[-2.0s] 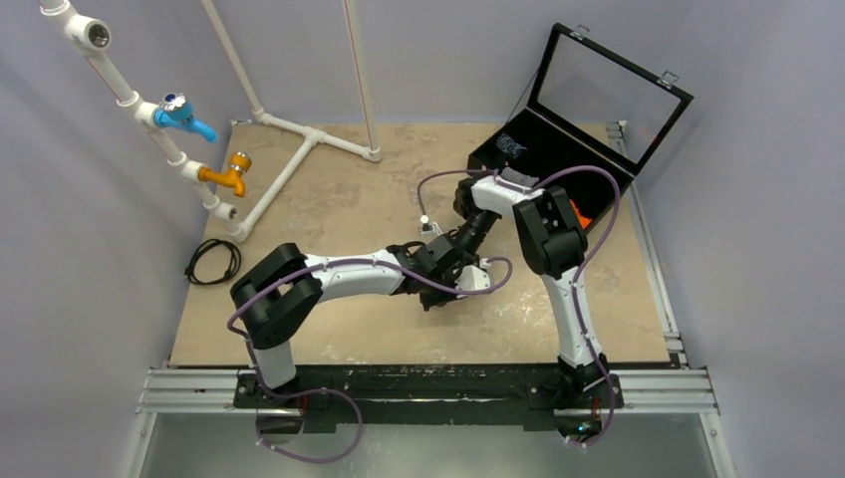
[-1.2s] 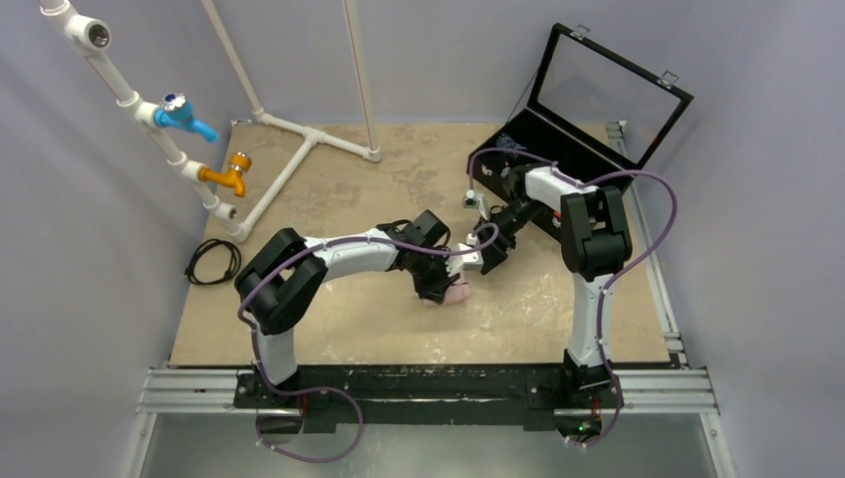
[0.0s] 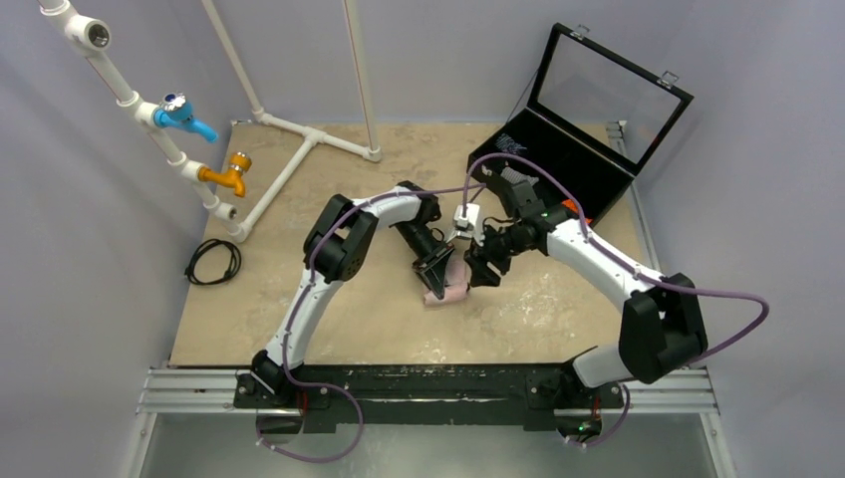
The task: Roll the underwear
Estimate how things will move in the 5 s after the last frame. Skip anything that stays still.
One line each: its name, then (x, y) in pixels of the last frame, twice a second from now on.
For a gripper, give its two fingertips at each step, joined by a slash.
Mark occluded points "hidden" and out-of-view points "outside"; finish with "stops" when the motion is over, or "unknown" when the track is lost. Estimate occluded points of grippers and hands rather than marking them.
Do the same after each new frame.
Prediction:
robot's left gripper: (442, 298)/(443, 298) (442, 298)/(443, 298) (441, 299)/(442, 298) (438, 298)/(439, 298) (427, 294)/(433, 295) (408, 278)/(415, 281) (368, 264)/(377, 267) (378, 268)/(387, 281) (429, 280)/(433, 300) (443, 288)/(444, 307) (444, 300)/(444, 301)
robot's right gripper: (470, 284)/(474, 267) (451, 301)/(453, 281) (451, 303)/(451, 295) (449, 300)/(449, 299) (445, 302)/(445, 300) (445, 301)/(445, 299) (446, 298)/(446, 296) (446, 294)/(446, 294) (451, 303)/(451, 302) stops

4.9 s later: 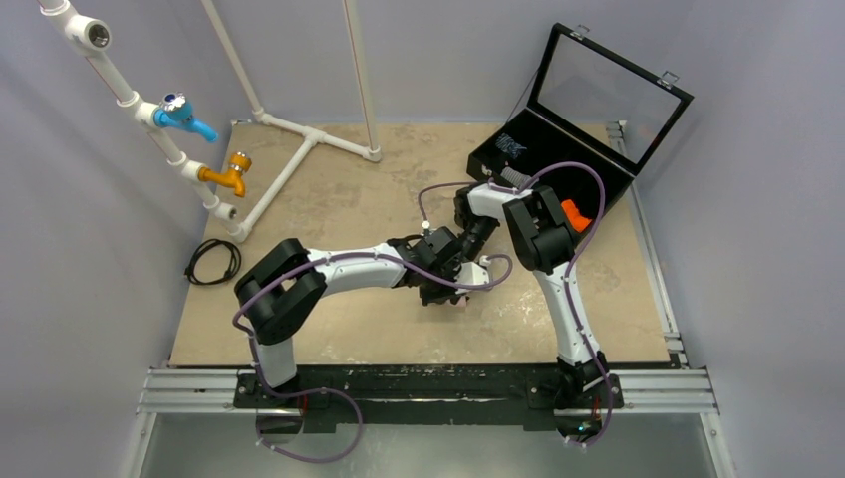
robot's left gripper: (443, 299)/(443, 301) (447, 302)/(447, 304) (451, 300)/(451, 303) (449, 297)/(449, 299) (448, 296)/(449, 297) (444, 296)/(444, 297) (444, 295)/(445, 295) (444, 293)/(444, 293) (444, 293)/(444, 292) (442, 292)/(444, 291) (434, 287)/(443, 284)
robot's right gripper: (452, 304)/(452, 303) (457, 302)/(458, 301) (464, 292)/(465, 289) (489, 273)/(490, 268) (495, 275)/(497, 267) (496, 261)/(502, 253) (501, 250)/(508, 241) (466, 292)/(469, 276) (454, 300)/(455, 284) (451, 292)/(451, 291) (450, 296)/(450, 295)

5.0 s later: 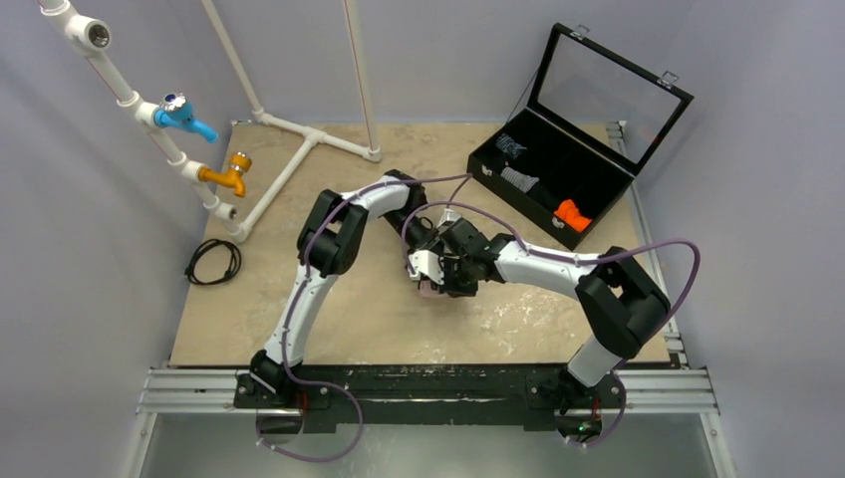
pink underwear: (441, 285) (437, 301) (438, 300) (441, 297) (444, 298) (445, 301) (449, 299) (459, 296) (465, 290) stops
robot's left gripper: (432, 286)/(443, 282) (413, 266)/(424, 262) (381, 257)/(391, 256) (396, 271)/(405, 287) (426, 284)/(431, 309) (437, 292)/(439, 317) (443, 298)/(444, 308) (454, 299)/(454, 302) (460, 294)/(460, 297) stops
robot's right gripper: (451, 297)/(451, 296) (451, 308)/(451, 307) (451, 306)/(451, 305) (451, 302)/(451, 301) (452, 302)/(452, 302) (455, 306)/(455, 306) (458, 308)/(458, 308) (467, 301)/(468, 300) (478, 287)/(479, 285) (499, 260)/(502, 256) (519, 266)/(523, 256)

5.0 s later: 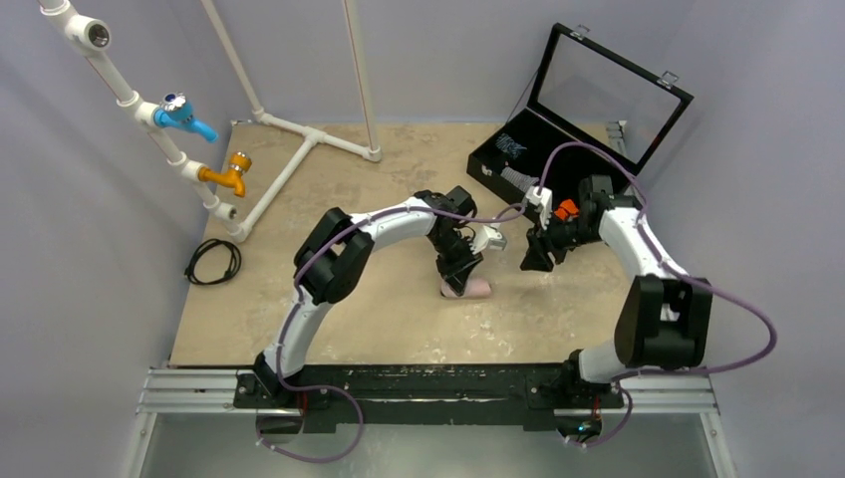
pink underwear: (466, 288) (466, 287) (462, 287) (458, 291) (455, 295) (453, 298) (451, 299) (448, 300) (445, 304) stops
robot's left gripper: (460, 292)/(461, 294) (460, 292)/(461, 293) (460, 292)/(461, 294) (455, 303)/(456, 304) (452, 306)/(453, 307) (451, 307)/(453, 307) (451, 307)/(452, 308) (448, 309)/(449, 309) stops
robot's right gripper: (519, 267)/(524, 257) (500, 288)/(504, 271) (475, 299)/(476, 280) (470, 300)/(471, 280) (470, 302)/(471, 282) (470, 312)/(470, 292) (466, 315)/(466, 296) (462, 314)/(462, 302) (459, 316)/(460, 298) (457, 319)/(457, 302) (455, 310)/(455, 309)

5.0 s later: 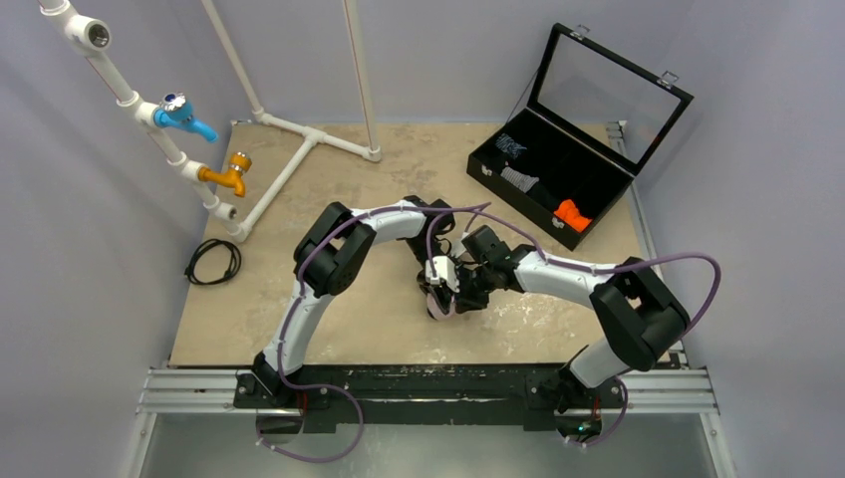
pink underwear: (442, 305) (444, 301) (449, 288) (476, 225) (503, 159) (526, 147) (532, 153) (532, 158) (533, 162) hidden (535, 162)
robot's left gripper: (444, 313)/(446, 313) (441, 303)/(453, 307) (436, 276)/(449, 285) (411, 235)/(422, 250) (392, 248)/(405, 264) stops
robot's right gripper: (455, 310)/(455, 309) (460, 308)/(460, 305) (466, 295)/(466, 292) (491, 255)/(492, 252) (520, 158)/(522, 156) (541, 159)/(543, 157) (545, 165)/(547, 163) (543, 167)/(546, 165) (537, 170)/(539, 169) stops

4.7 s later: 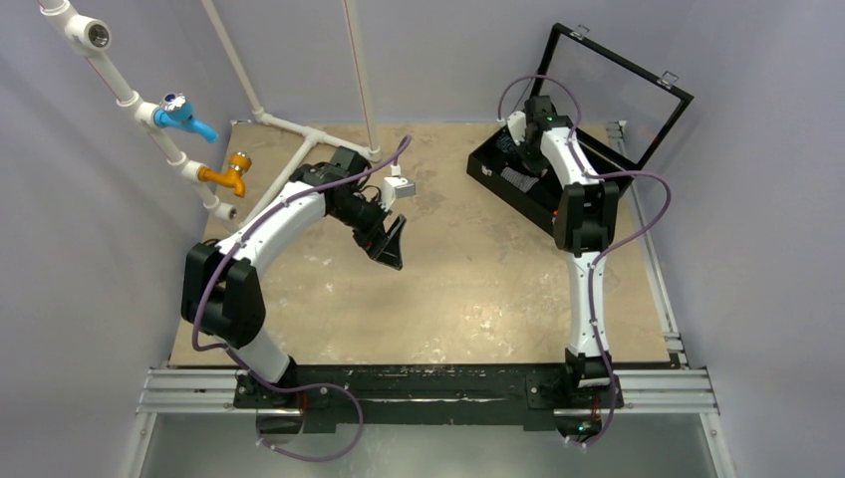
robot's right gripper: (535, 174)/(537, 172) (530, 171)/(542, 164) (521, 163)/(534, 156) (519, 162)/(530, 156) (518, 163)/(529, 158) (516, 144)/(530, 137) (548, 95)/(577, 81) (596, 71)/(640, 56) stops

